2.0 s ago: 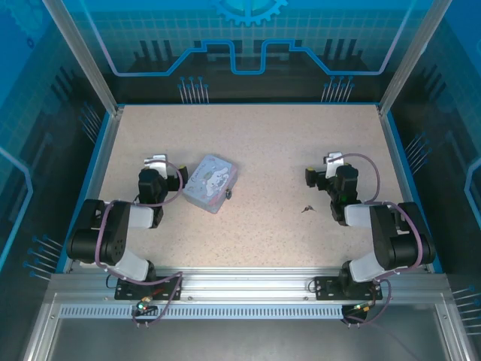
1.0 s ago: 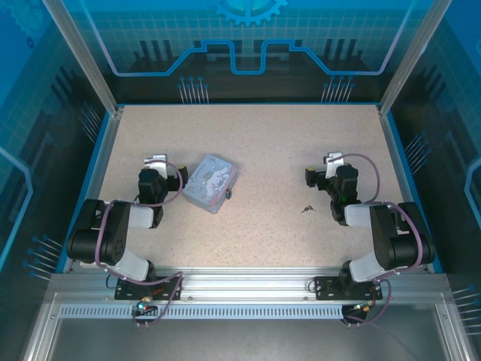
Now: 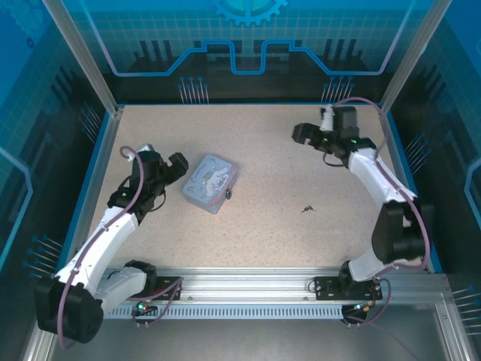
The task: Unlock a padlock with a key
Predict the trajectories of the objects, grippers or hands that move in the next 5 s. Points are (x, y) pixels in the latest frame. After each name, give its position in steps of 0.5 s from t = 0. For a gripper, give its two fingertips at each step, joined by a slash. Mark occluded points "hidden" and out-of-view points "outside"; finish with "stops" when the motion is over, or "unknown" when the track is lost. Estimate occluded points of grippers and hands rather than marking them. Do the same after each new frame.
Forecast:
blue and pink tin box: (210, 183) (210, 183) (213, 184) (223, 185) (234, 182) (235, 182) (239, 183) stops
small metal padlock: (228, 194) (228, 194) (229, 195) (229, 201) (233, 202) (234, 202) (238, 203) stops
robot's left gripper: (152, 173)/(176, 158) (172, 207)/(191, 190) (182, 197)/(200, 180) (188, 181)/(209, 166) (206, 165)/(225, 151) (201, 173)/(222, 160) (207, 182)/(228, 171) (189, 193)/(210, 181) (192, 195)/(213, 182) (196, 194)/(217, 182) (198, 193)/(219, 181)
robot's right gripper: (296, 130)/(315, 136) (236, 142)/(252, 147) (212, 154)/(227, 157) (228, 168)/(243, 173) (258, 161)/(276, 172) (298, 166)/(320, 178) (304, 192)/(327, 203) (307, 201)/(318, 207) (305, 202)/(313, 207) stops

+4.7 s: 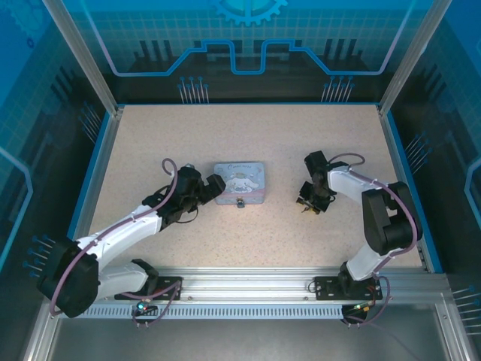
small keys on a ring: (308, 209) (309, 209) (309, 208) (309, 208) (308, 206) (306, 201) (304, 198) (304, 198) (305, 198) (301, 194) (288, 183)
robot's left gripper: (197, 193)/(218, 181) (198, 193)/(219, 181) (199, 192)/(220, 180) (200, 190)/(221, 178) (201, 190)/(222, 178) (201, 189)/(222, 177) (202, 188)/(223, 176) (202, 189)/(223, 177) (202, 189)/(224, 177) (204, 188)/(225, 176) (208, 185)/(229, 173)
robot's right gripper: (302, 202)/(310, 208) (304, 203)/(311, 208) (305, 205)/(312, 209) (307, 206)/(310, 208) (309, 206)/(309, 207) (304, 198)/(313, 204) (301, 187)/(313, 192) (302, 193)/(312, 196) (305, 195)/(312, 197) (305, 195)/(306, 195) (293, 178)/(293, 178)

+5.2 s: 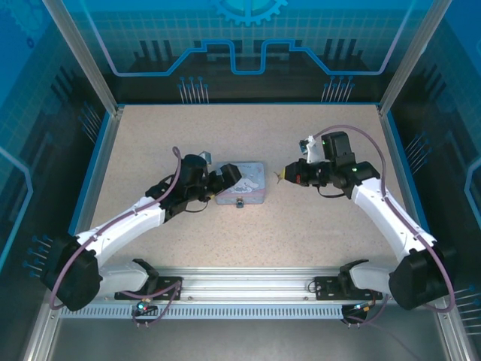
small keys on a ring: (279, 177) (262, 188) (262, 190) (262, 190) (262, 190) (263, 188) (264, 182) (267, 177) (268, 174) stops
robot's left gripper: (217, 183)/(236, 172) (235, 172)/(247, 164) (245, 176)/(254, 173) (254, 181)/(260, 179) (258, 181)/(261, 180) (260, 180)/(260, 180) (260, 174)/(260, 174) (267, 166)/(267, 166) stops
robot's right gripper: (282, 172)/(283, 172) (266, 182)/(266, 182) (264, 186)/(265, 186) (264, 185)/(264, 185) (264, 185)/(264, 185) (267, 180)/(276, 186) (279, 179)/(286, 185) (275, 166)/(279, 170) (270, 163)/(272, 167) (271, 167)/(272, 169) (269, 168)/(270, 170)

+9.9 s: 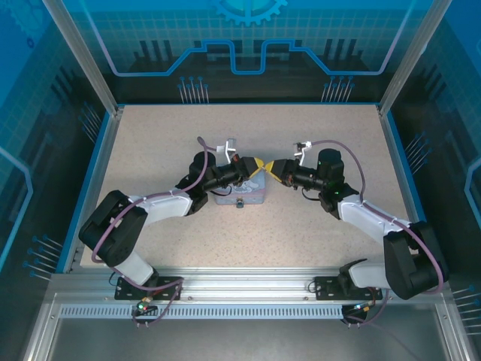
small keys on a ring: (265, 169) (265, 170) (265, 170) (265, 170) (259, 177) (250, 189) (240, 201) (241, 204) (242, 208) (243, 208) (244, 205)
robot's left gripper: (262, 160)/(262, 159) (262, 160)/(262, 160) (262, 160)/(262, 160) (262, 160)/(262, 160) (261, 160)/(261, 160) (246, 156)/(253, 146) (219, 187)/(239, 184) (226, 207)/(245, 210) (230, 201)/(249, 207) (232, 200)/(252, 206) (243, 199)/(261, 205)
robot's right gripper: (267, 164)/(268, 166) (267, 165)/(268, 167) (267, 167)/(268, 168) (267, 167)/(268, 168) (267, 167)/(267, 167) (268, 170)/(268, 170) (267, 170)/(267, 170) (260, 167)/(260, 168) (257, 171)/(257, 171) stops

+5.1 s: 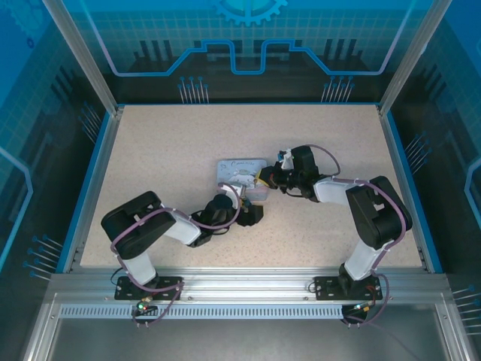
robot's left gripper: (243, 198)/(261, 203) (246, 197)/(258, 199) (246, 198)/(254, 198) (246, 197)/(251, 198) (247, 198)/(249, 198) (253, 191)/(255, 191) (255, 195)/(257, 195) (253, 200)/(255, 199) (251, 200)/(256, 199) stops
robot's right gripper: (257, 174)/(257, 174) (257, 174)/(257, 174) (257, 174)/(257, 174) (257, 174)/(257, 174) (256, 171)/(256, 171) (267, 153)/(267, 153) (271, 175)/(272, 175) (269, 179)/(270, 179) (265, 177)/(265, 178) stops

